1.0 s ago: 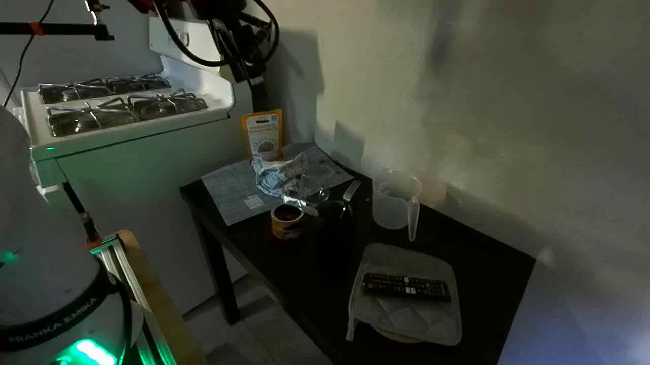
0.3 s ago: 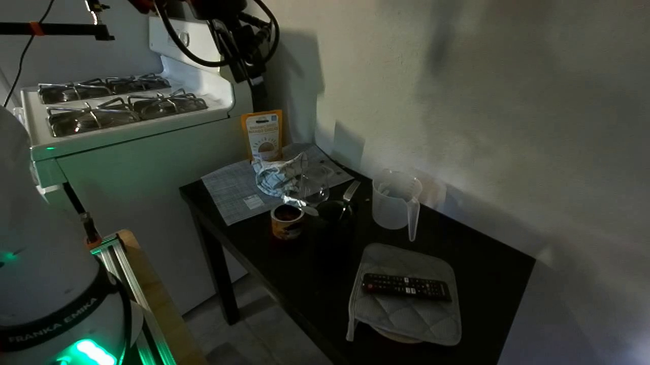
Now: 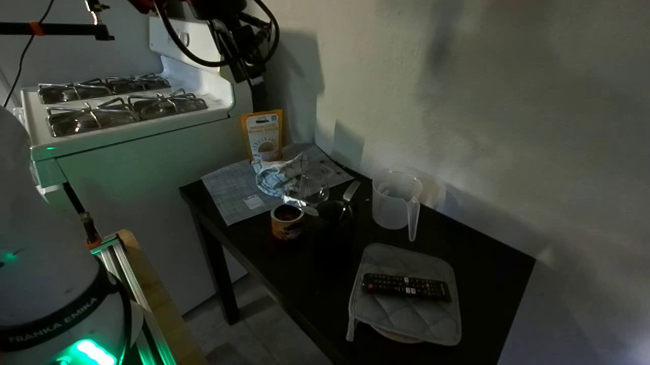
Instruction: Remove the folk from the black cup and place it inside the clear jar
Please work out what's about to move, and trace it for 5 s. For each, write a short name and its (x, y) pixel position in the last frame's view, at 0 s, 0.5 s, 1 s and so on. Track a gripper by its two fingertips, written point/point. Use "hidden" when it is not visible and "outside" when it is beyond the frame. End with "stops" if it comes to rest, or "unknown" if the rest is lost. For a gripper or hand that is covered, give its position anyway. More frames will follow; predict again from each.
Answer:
gripper: (263, 99)/(245, 84) (265, 101)/(246, 86) (300, 142)/(277, 122) (341, 177)/(315, 157) (349, 177)/(321, 158) (358, 185)/(325, 165) (351, 185)/(318, 164) (359, 195)/(327, 174) (364, 203)/(333, 184) (361, 198)/(333, 182) (347, 192)/(333, 183)

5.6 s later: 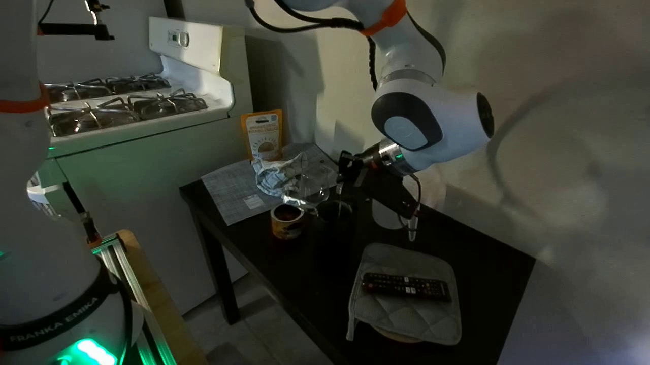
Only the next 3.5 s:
metal fork: (338, 204) (347, 187) (356, 169) (393, 148) (393, 145) (394, 161) (395, 176) (395, 187)
gripper: (339, 183)/(338, 182) (333, 166)/(332, 165) (354, 141)/(353, 140) (392, 118)/(391, 117) (392, 117)/(391, 116) (394, 135)/(393, 135) (396, 160)/(395, 160) (399, 163)/(397, 162)

